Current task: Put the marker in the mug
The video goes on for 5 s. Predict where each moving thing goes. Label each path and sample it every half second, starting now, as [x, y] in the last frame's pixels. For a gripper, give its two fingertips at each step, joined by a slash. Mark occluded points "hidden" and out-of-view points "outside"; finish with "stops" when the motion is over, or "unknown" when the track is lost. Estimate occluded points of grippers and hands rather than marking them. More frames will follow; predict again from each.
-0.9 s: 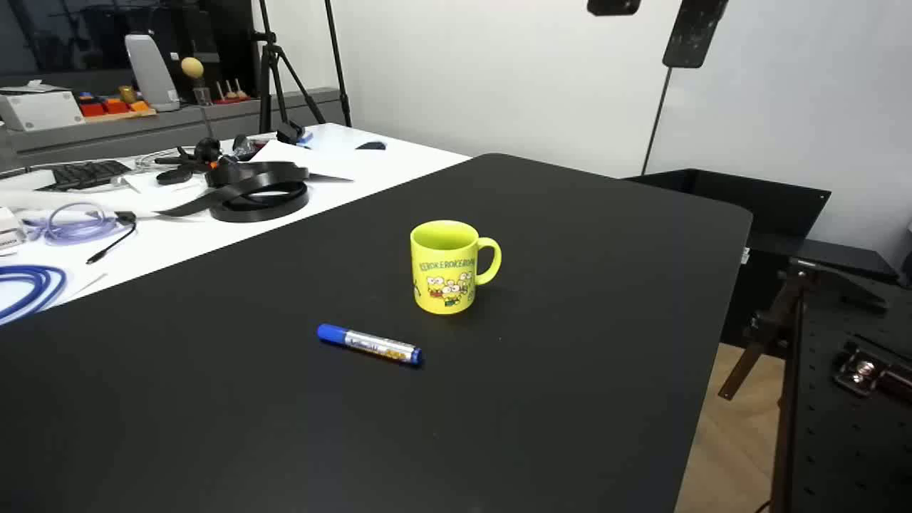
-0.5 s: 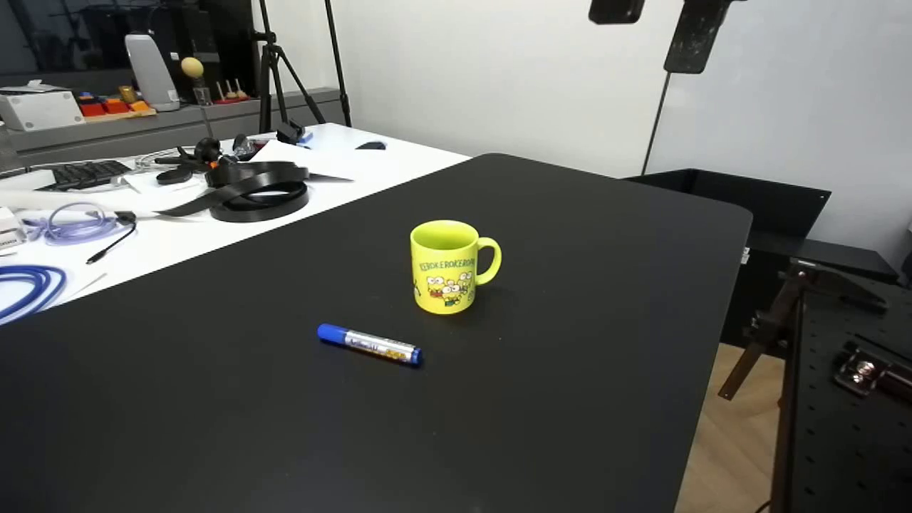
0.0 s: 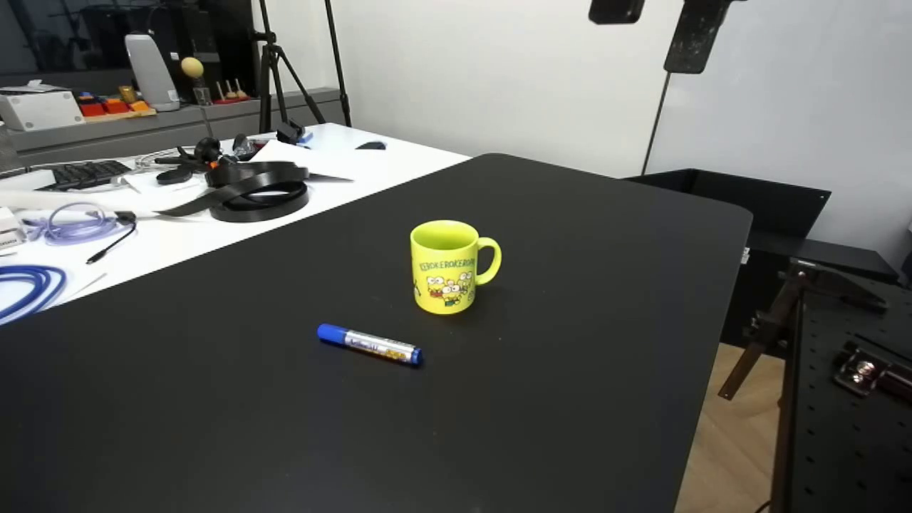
gripper: [678, 66]/[613, 20] [592, 70]/[528, 55] [520, 138]/[466, 152] [511, 151]/[469, 179] [462, 231]/[430, 278] [449, 237]/[412, 281] [412, 286]/[365, 338] [406, 290]/[361, 341] [404, 293]/[362, 343] [388, 301]/[346, 349] [367, 324]/[345, 351]

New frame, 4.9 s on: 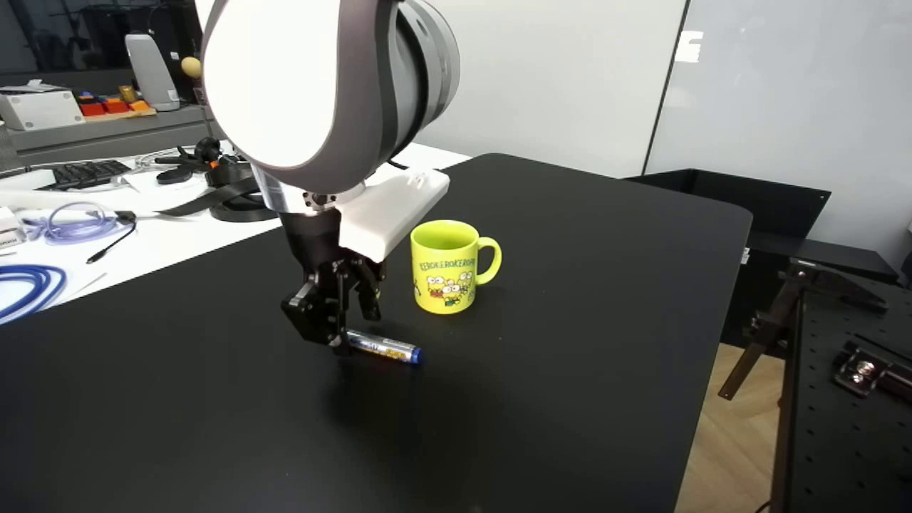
blue-capped marker: [369, 343] [367, 309] [366, 274] [380, 234] [416, 202] [459, 174] [496, 154] [493, 187] [489, 203] [479, 212] [472, 217]
gripper: [372, 319]/[345, 352] [360, 332]/[351, 343] [352, 304]/[343, 314] [366, 223]/[353, 231] [399, 201]/[385, 205] [447, 183]/[434, 186] [488, 161]/[477, 164] [481, 200]/[471, 204] [479, 217]/[469, 220] [468, 224]/[458, 226] [467, 224]/[447, 228]

